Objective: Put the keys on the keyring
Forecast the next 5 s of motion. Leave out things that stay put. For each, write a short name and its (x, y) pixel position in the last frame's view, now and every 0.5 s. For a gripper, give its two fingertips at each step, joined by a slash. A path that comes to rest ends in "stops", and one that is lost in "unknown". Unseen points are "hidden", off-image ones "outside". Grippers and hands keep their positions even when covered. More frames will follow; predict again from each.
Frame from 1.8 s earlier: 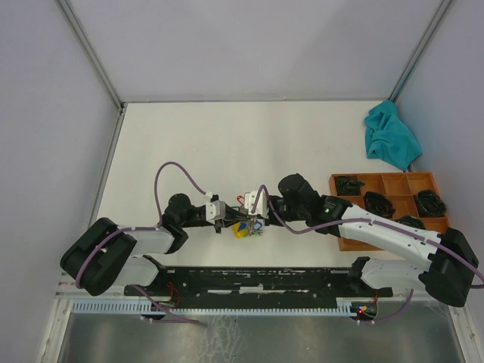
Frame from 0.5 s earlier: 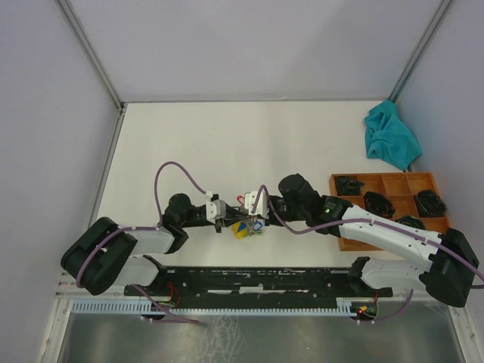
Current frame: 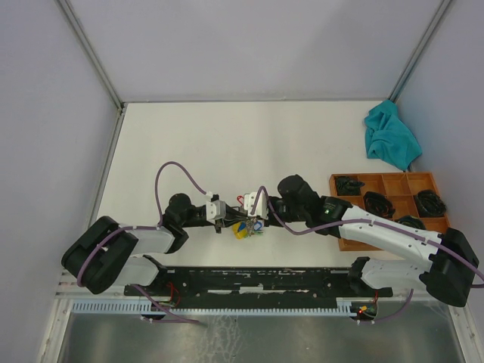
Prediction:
robot's right gripper: (255, 216)/(255, 216) (253, 217)/(253, 217) (253, 216)/(253, 216) (253, 215)/(253, 215) (252, 217)/(252, 211) (261, 216)/(262, 207) (260, 210)/(262, 202) (259, 213)/(259, 207) (257, 210)/(257, 210) stops

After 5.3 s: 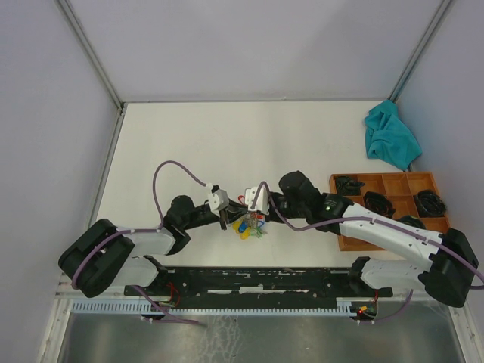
robot's right gripper: (257, 212)/(257, 212) (257, 210)/(258, 207) (256, 209)/(258, 201) (254, 207)/(255, 202) (256, 203)/(256, 203) (259, 203)/(259, 203) stops

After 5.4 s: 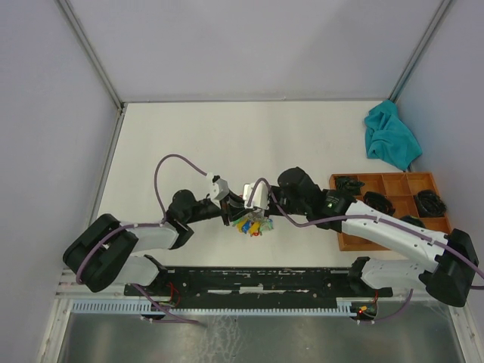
keyring with colourful tagged keys: (252, 220) (252, 220) (252, 221) (252, 222) (252, 222) (251, 222) (250, 221) (248, 218) (246, 206) (249, 194) (252, 193)
robot's left gripper: (256, 205)/(256, 206) (256, 204)/(257, 208) (257, 204)/(258, 209) (260, 209)/(260, 209) (260, 207)/(260, 207) (255, 208)/(255, 208) (254, 206)/(254, 206) (249, 196)/(249, 196) (241, 171)/(241, 171) (220, 161)/(226, 163) (176, 163)/(196, 162)
robot's right gripper: (262, 200)/(262, 200) (261, 204)/(261, 204) (259, 206)/(259, 206) (260, 208)/(260, 208) (265, 206)/(265, 206) (259, 209)/(259, 209) (256, 208)/(256, 208) (267, 213)/(271, 198) (279, 206)/(300, 188) (298, 197)/(325, 187) (321, 194)/(351, 189)

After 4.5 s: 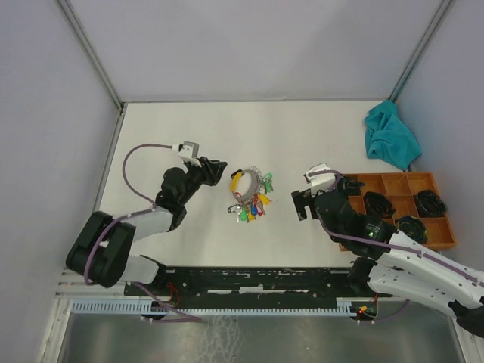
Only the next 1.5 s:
robot's left gripper: (220, 161)/(225, 162) (175, 163)/(195, 162) (146, 167)/(171, 171) (150, 171)/(174, 174)
robot's right gripper: (299, 197)/(325, 187) (322, 194)/(351, 189) (326, 195)/(356, 189) (326, 194)/(356, 189)

